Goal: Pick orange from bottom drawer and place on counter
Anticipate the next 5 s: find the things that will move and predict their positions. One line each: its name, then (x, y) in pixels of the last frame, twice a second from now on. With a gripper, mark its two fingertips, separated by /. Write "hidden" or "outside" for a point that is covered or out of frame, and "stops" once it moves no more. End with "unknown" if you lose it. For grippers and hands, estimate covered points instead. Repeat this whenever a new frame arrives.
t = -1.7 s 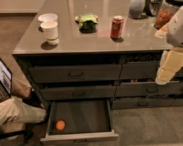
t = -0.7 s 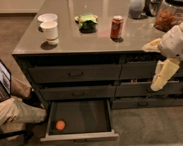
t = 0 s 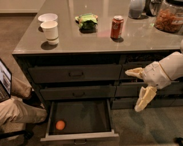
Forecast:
robot gripper: (126, 72)/(137, 110) (124, 75)/(134, 112) (114, 86)/(120, 121) (102, 98)/(104, 132) (94, 105)/(96, 137) (87, 108)/(87, 140) (80, 111)/(77, 142) (75, 113)/(71, 143) (74, 112)/(69, 142) (73, 110)/(66, 138) (70, 108)/(62, 134)

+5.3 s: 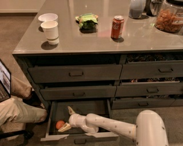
orange: (60, 125) (60, 125) (60, 125) (60, 125) (60, 125) (60, 126) (60, 128) (59, 127) (59, 126) (61, 121) (62, 118)
robot gripper: (68, 107)/(59, 131) (68, 107)/(60, 130) (70, 108)/(62, 130) (70, 112)/(62, 133) (67, 114)/(59, 135) (64, 116)/(56, 136) (59, 119)/(53, 137) (57, 120)/(53, 133) (57, 120)/(54, 131) (58, 116)/(56, 126) (58, 112)/(56, 123)

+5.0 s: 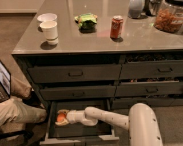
orange: (62, 118) (64, 108) (66, 99) (66, 85) (64, 75) (56, 59) (51, 46) (54, 45) (57, 45) (61, 44) (65, 42)
robot gripper: (58, 112)/(56, 123) (59, 103)/(58, 115) (60, 93)/(61, 106) (59, 78)/(60, 93) (55, 67)/(56, 84) (48, 51)/(46, 67) (45, 37)/(41, 51) (49, 36)/(44, 50) (53, 36)/(47, 48) (57, 35)/(50, 46) (62, 33)/(56, 44)

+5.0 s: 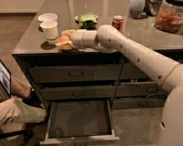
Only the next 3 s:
orange: (65, 42) (73, 38) (79, 34) (80, 34) (81, 36) stops
robot gripper: (62, 33)/(56, 44) (71, 30)/(64, 40) (77, 26)/(70, 35) (78, 26)/(72, 35) (79, 27)/(73, 36) (79, 26)/(72, 35) (79, 25)/(71, 35)

